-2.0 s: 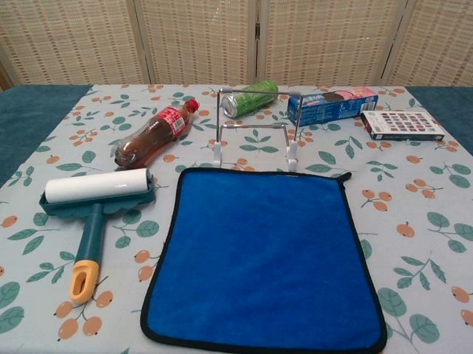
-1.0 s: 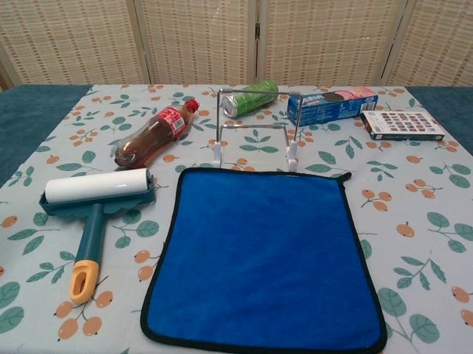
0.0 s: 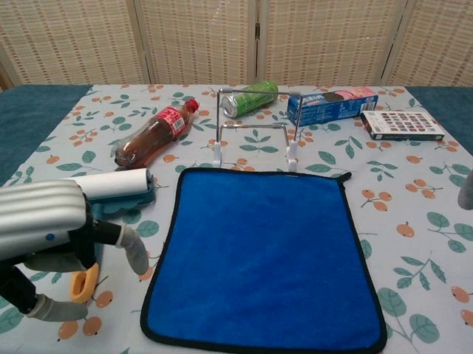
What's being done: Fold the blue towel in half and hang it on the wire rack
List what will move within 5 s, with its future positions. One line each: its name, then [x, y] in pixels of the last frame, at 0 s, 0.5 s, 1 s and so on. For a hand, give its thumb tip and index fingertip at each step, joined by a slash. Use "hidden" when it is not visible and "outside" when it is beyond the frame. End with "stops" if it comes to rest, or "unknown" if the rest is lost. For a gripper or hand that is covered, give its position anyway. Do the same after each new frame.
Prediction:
blue towel with dark grey back: [262, 258] [262, 258] [262, 258] [263, 258] [264, 258] [265, 258] [266, 258] [267, 258] [268, 256] [268, 252] [267, 240]
left robot hand: [84, 312]/[141, 271] [115, 333]/[169, 299] [133, 334]/[181, 302] [142, 335]/[186, 304] [158, 334]/[190, 307] [173, 327]/[191, 309] [184, 321]/[196, 307] [189, 314]/[198, 301] [190, 309]/[198, 296] [187, 304]/[197, 291] [189, 280]/[197, 268]
right robot hand: [472, 247]/[465, 206] [472, 284]/[453, 236] [472, 289]/[457, 239] [472, 288]/[462, 238] [472, 289]/[463, 237] [466, 313]/[439, 259] [435, 350]/[388, 298] [390, 353]/[356, 311] [367, 343]/[347, 310] [356, 326]/[352, 308] [354, 305]/[357, 288]

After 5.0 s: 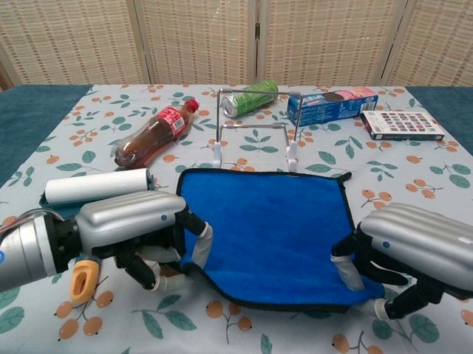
blue towel with dark grey back: [267, 240] [265, 223] [264, 219] [262, 213] [262, 210] [262, 208] [262, 206] stops
teal lint roller with orange handle tip: [95, 212] [95, 212] [95, 212] [98, 210] [101, 200] [101, 193] [100, 187] [99, 185] stops
cola bottle with red label: [154, 136] [154, 136] [154, 136] [154, 136] [151, 133] [144, 128] [139, 126] stops
left robot hand: [189, 280]/[197, 268] [191, 244]/[197, 231] [184, 218]/[190, 198] [177, 203]/[183, 185] [175, 196]/[180, 182] [173, 190]/[178, 182] [170, 181]/[176, 174] [166, 175]/[178, 158] [160, 166]/[176, 142] [147, 161]/[165, 134] [127, 153]/[145, 124]
right robot hand: [354, 305]/[357, 288] [341, 265]/[346, 251] [327, 232]/[330, 217] [319, 217]/[321, 201] [315, 207]/[319, 192] [315, 199]/[318, 185] [313, 192]/[314, 176] [314, 195]/[300, 170] [318, 190]/[301, 161] [332, 176]/[318, 151] [370, 164]/[357, 137]

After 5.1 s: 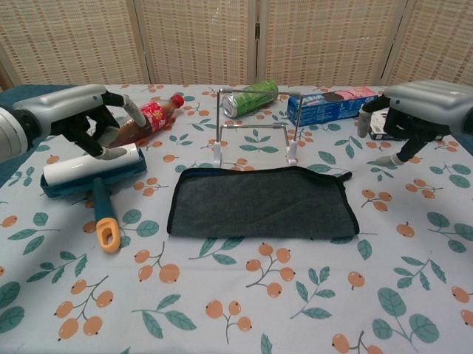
blue towel with dark grey back: [262, 204] [262, 204] [262, 204] [262, 204] [262, 204] [262, 203] [262, 203] [263, 198] [276, 163] [316, 86] [279, 88]
left robot hand: [124, 152]/[142, 123] [86, 143]/[105, 112] [11, 134]/[32, 99] outside outside outside outside outside outside outside outside
right robot hand: [375, 162]/[362, 135] [398, 177]/[377, 148] [411, 186]/[381, 157] [377, 204]/[343, 179] [352, 207]/[321, 184] [345, 205]/[321, 188] [342, 201]/[326, 189] [338, 187]/[326, 176] [340, 120]/[322, 102] [349, 24]/[329, 0] [316, 12]/[303, 0]

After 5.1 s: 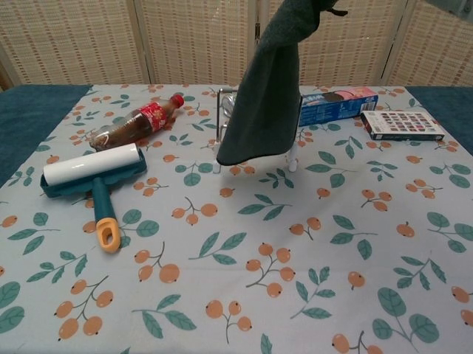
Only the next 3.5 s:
blue towel with dark grey back: [270, 88] [263, 91] [260, 96] [259, 102] [260, 120] stops
right robot hand: [307, 9]/[296, 0] [277, 19]/[268, 1] [268, 33]/[261, 8] [262, 43]/[253, 12] [265, 58]/[240, 0] [277, 46]/[255, 0] [389, 31]/[369, 0] outside

